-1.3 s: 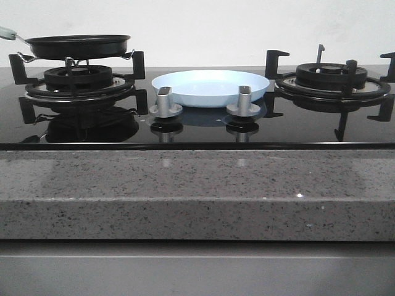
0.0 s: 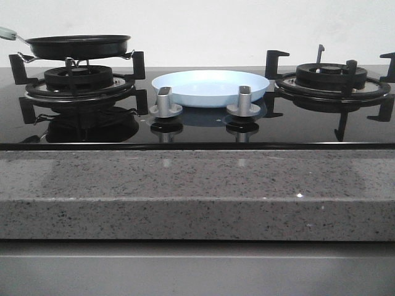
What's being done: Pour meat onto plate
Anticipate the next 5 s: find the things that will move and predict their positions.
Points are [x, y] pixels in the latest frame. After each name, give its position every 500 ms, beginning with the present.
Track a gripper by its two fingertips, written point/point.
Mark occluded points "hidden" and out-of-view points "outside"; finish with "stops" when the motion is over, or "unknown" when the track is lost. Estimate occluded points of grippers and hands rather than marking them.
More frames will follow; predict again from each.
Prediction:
light blue plate: [210, 88] [210, 88] [210, 88] [210, 88] [210, 88] [210, 88] [210, 88] [210, 88] [209, 88] [206, 84] [206, 58]
robot's right gripper: outside outside outside outside outside [331, 7]/[371, 10] [270, 36]/[293, 38] [246, 71]/[264, 72] [245, 82]/[263, 83] [249, 81]/[251, 81] [251, 39]/[253, 39]

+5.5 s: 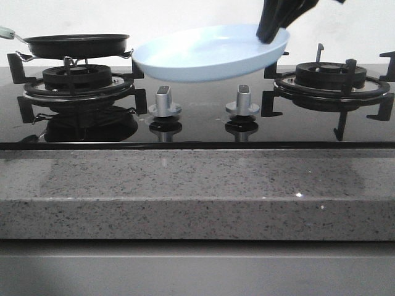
light blue plate: [211, 54] [208, 67] [207, 75] stops
black frying pan: [77, 46] [77, 46] [77, 46] [77, 46] [77, 46] [77, 46] [78, 38] [89, 20] [129, 14] [168, 8] [180, 6]
brown meat pieces: hidden hidden hidden hidden hidden hidden hidden [95, 19] [135, 17] [174, 15] [192, 38]
robot's right gripper: [265, 38]/[267, 38] [265, 60]/[267, 61] stops

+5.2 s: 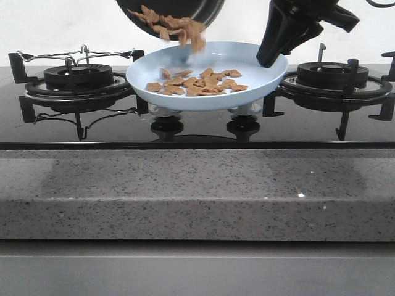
black frying pan: [170, 7] [171, 3] hidden hidden [73, 34] [72, 43] [72, 46] stops
brown meat pieces: [187, 60] [191, 80] stops
robot's left gripper: outside outside outside outside outside outside outside/[5, 19] outside outside outside outside

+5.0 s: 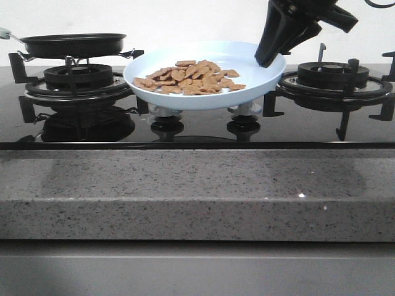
light blue plate: [204, 75] [211, 41] [214, 73] [214, 87] [214, 89] stops
brown meat pieces: [189, 78] [196, 43] [202, 73] [204, 86] [204, 88] stops
robot's right gripper: [263, 59]/[265, 59] [263, 38]/[264, 39] [264, 71]/[266, 71] [261, 72]/[275, 76] [281, 25]/[281, 25] outside outside outside stops

